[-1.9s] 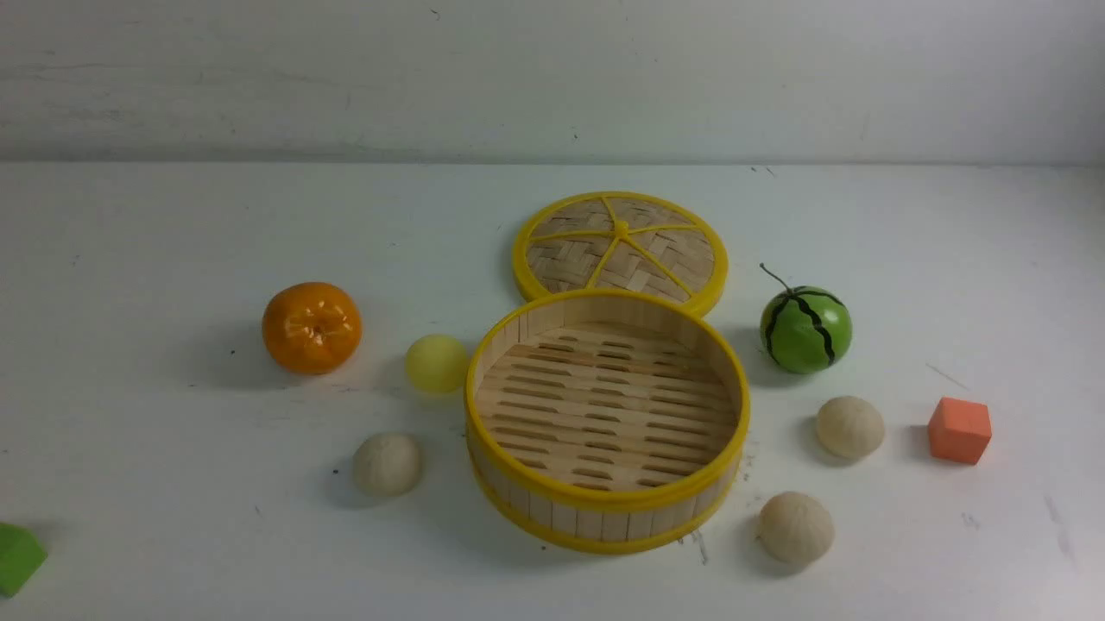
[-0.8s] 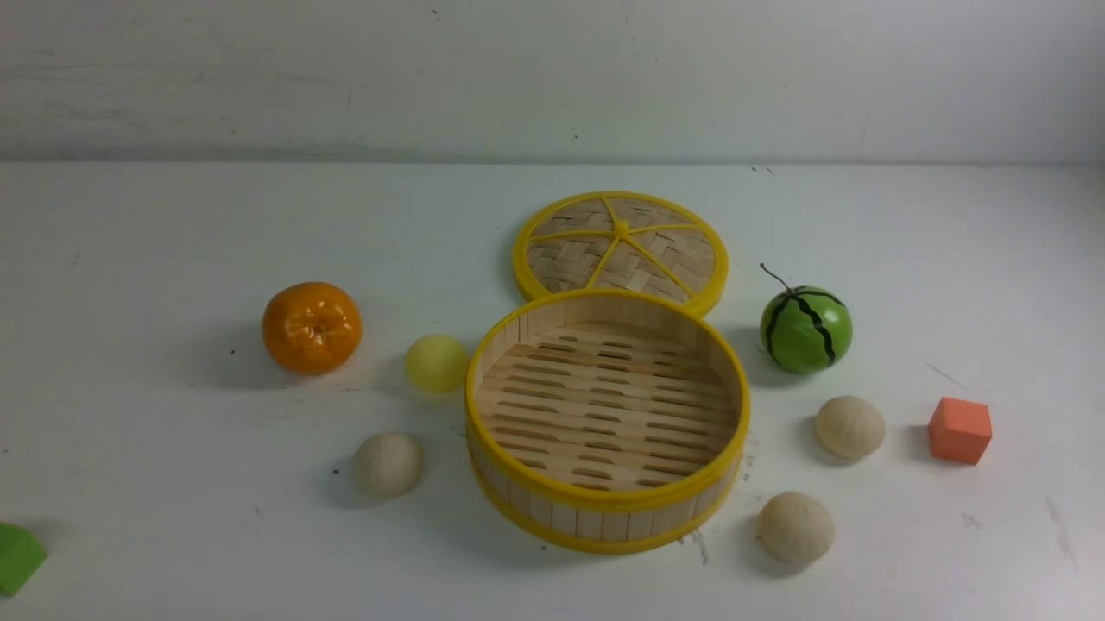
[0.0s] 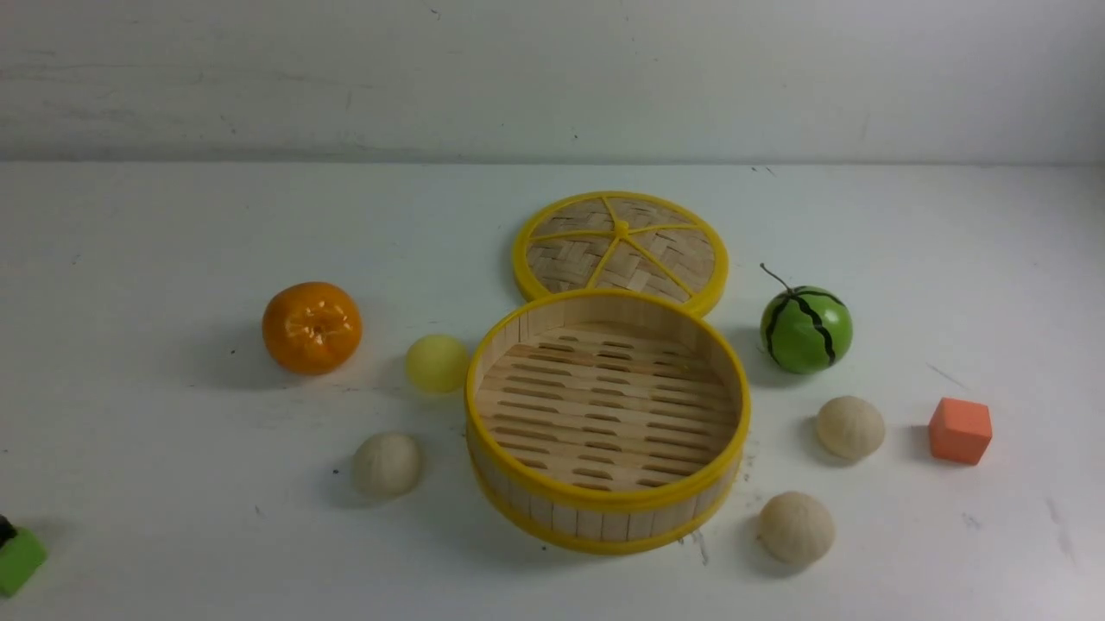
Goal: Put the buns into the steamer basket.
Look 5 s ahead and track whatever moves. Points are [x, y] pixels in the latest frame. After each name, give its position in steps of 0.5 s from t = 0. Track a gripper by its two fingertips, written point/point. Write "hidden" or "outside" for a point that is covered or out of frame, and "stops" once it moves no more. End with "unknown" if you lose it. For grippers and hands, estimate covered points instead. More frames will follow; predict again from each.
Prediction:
white bun: [387, 464] [387, 464] [387, 464] [387, 464] [385, 465] [386, 467] [401, 457] [475, 404] [548, 350] [563, 346] [563, 348]
robot's left gripper: outside [265, 471]/[265, 471] [385, 460]/[385, 460] [390, 433]/[405, 435] [385, 443]/[419, 448] [389, 425]/[423, 430] [386, 447]/[415, 451] [396, 430]/[396, 430] [581, 299]/[581, 299] [556, 319]/[592, 327] [469, 217]/[480, 219]

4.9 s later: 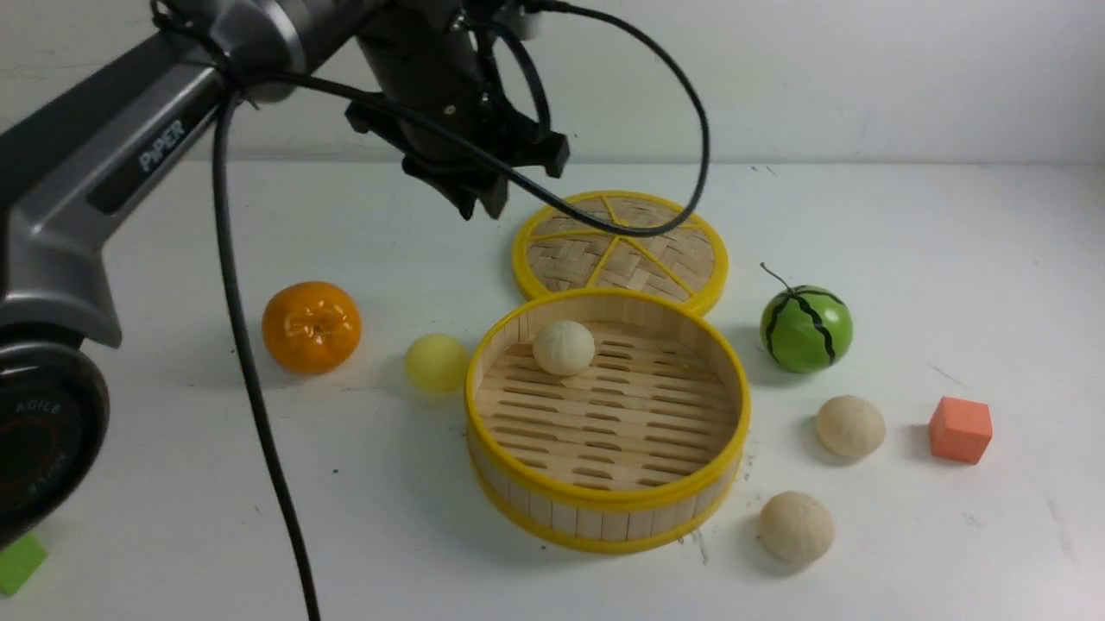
yellow bun: [437, 364] [437, 364] [437, 364] [437, 364] [443, 316] [506, 381] [543, 438] stops
robot's left gripper: [490, 196]/[516, 200] [450, 316]/[469, 320] [441, 340]/[468, 348] [452, 346]/[455, 348] [447, 255]/[447, 255] [564, 391]/[564, 391] [546, 403]/[592, 423] [499, 281]/[499, 281] [339, 533]/[339, 533] outside outside

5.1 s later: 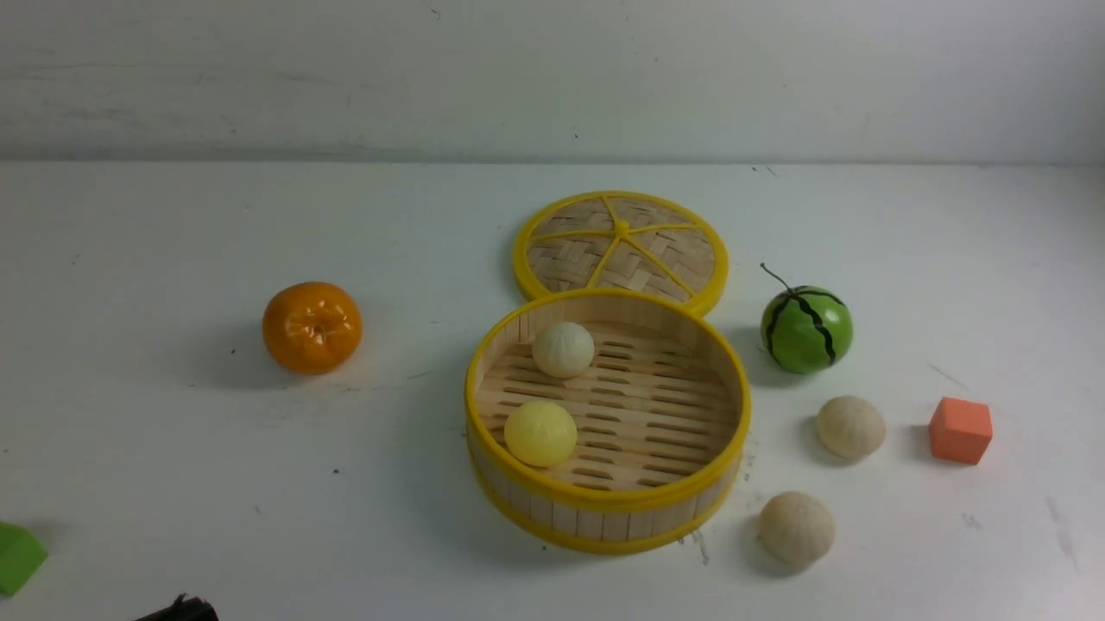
white bun: [796, 528] [796, 528] [796, 528] [796, 528] [796, 528] [797, 528] [800, 526] [803, 524] [675, 376] [636, 355] [633, 351]
robot's right gripper: outside [989, 574]/[1028, 577] [809, 498]/[843, 494] [785, 511]/[817, 507] [782, 493]/[815, 489] [773, 501]/[806, 496] [775, 513]/[806, 509] [795, 506]/[798, 505] [663, 331]/[667, 330] [625, 346]/[654, 343] [759, 260]/[788, 254]

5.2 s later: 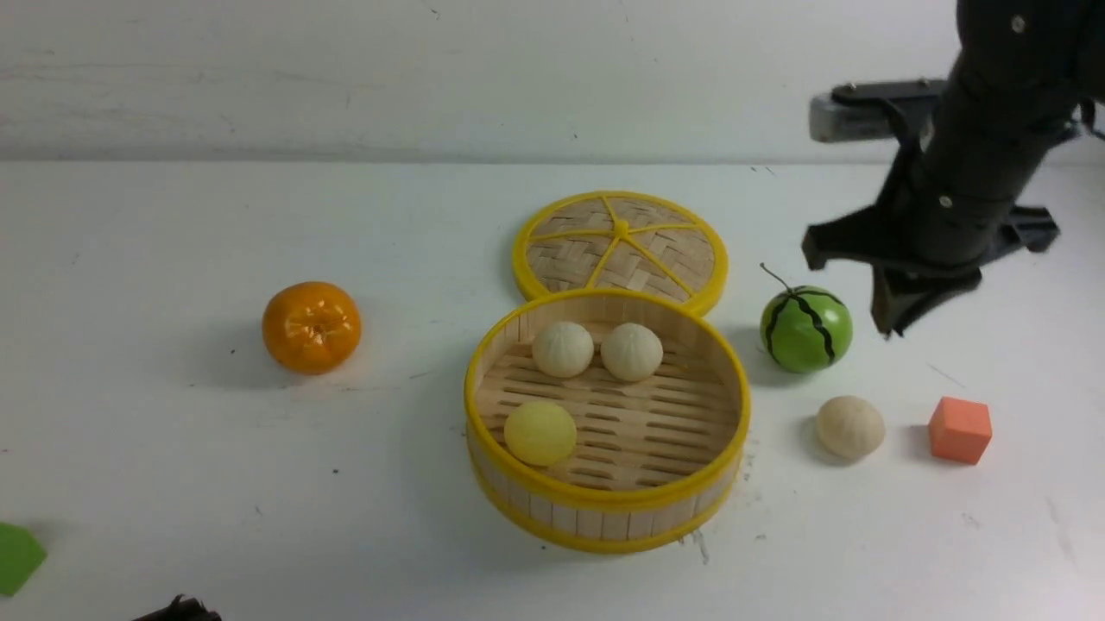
white bun: [850, 426] [850, 426] [850, 426] [822, 410] [770, 381] [724, 381] [683, 406] [643, 431] [632, 438] stops
robot's right gripper: [870, 327]/[880, 326] [844, 404]/[886, 405] [833, 413]/[867, 413] [837, 413]/[864, 413] [856, 393]/[858, 393] [668, 377]/[670, 376] [618, 416]/[665, 407] [761, 358]/[763, 357] [848, 308]/[848, 308] outside outside

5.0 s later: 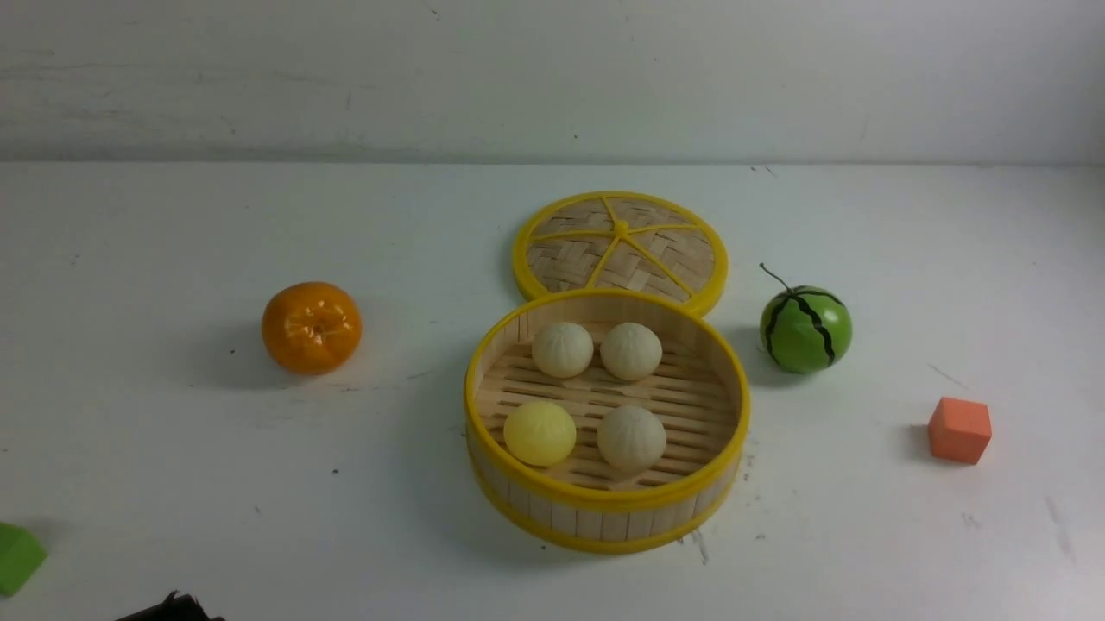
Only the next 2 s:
robot's left gripper: [186, 617]/outside [186, 617]/outside [33, 556]/[66, 557] outside outside

